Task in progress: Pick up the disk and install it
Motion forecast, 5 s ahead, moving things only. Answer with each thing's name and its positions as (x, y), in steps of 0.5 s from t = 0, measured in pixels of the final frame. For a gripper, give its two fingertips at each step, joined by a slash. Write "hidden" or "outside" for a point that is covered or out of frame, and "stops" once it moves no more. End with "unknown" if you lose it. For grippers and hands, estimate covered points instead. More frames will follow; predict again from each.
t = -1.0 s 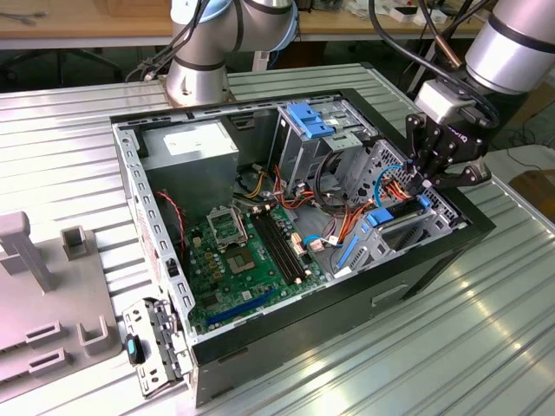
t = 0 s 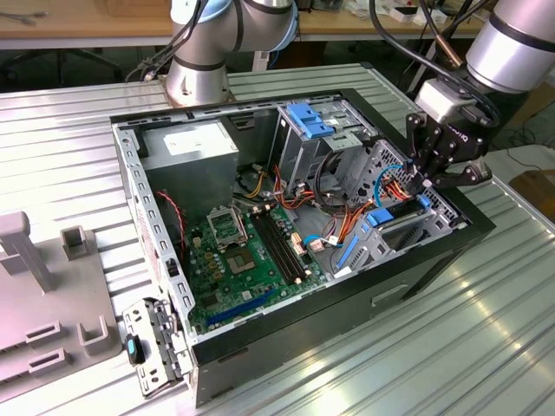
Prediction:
gripper: (418, 187)/(418, 188) (421, 183)/(421, 183) (429, 172)/(430, 173) (437, 162)/(437, 162) (430, 158)/(430, 158) (422, 155)/(422, 156) (415, 149)/(422, 156) (417, 151)/(429, 160) (415, 153)/(427, 161) stops

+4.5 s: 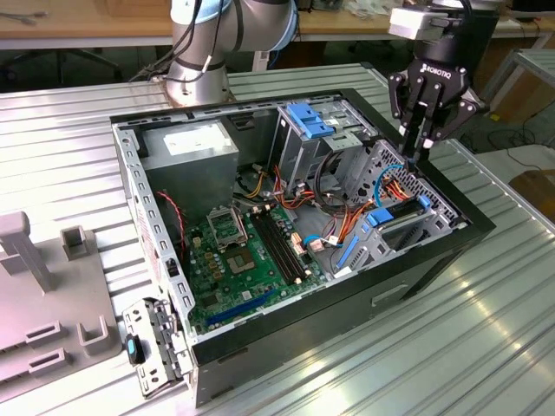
gripper: (409, 152)/(422, 159) (411, 155)/(424, 162) (408, 157)/(421, 163) (406, 157)/(419, 163) (411, 161)/(424, 166) (414, 164)/(428, 169) (415, 166)/(429, 171) (412, 170)/(426, 174) (410, 172)/(426, 177) (402, 169)/(435, 179) (406, 171)/(430, 179)

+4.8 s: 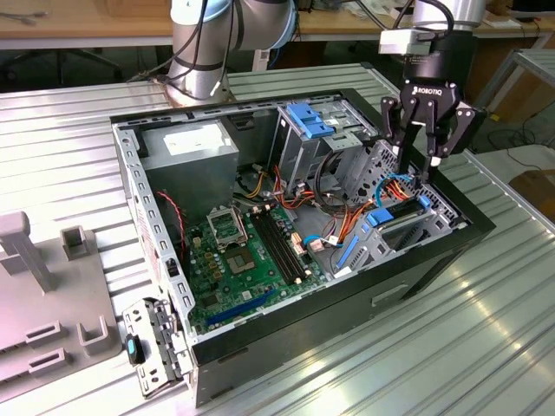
gripper: (404, 170)/(433, 179) (412, 174)/(423, 178) (415, 176)/(419, 177) (415, 176)/(419, 177) (415, 176)/(419, 177) (415, 176)/(419, 177) (410, 174)/(414, 176) (401, 171)/(404, 173) (405, 177)/(409, 179) (410, 185)/(414, 187) (403, 181)/(406, 184)

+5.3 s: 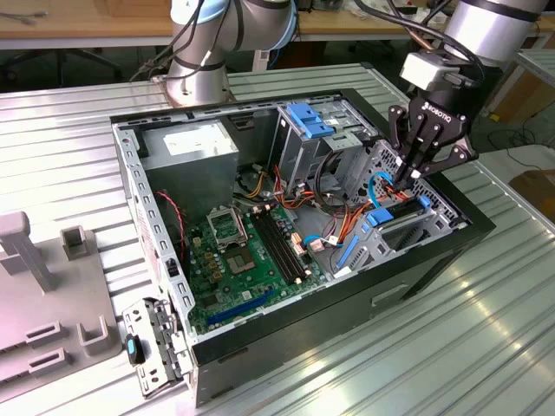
gripper: (403, 181)/(407, 184) (405, 184)/(409, 187) (408, 188)/(412, 191) (409, 191)/(412, 194) (408, 192)/(411, 195) stops

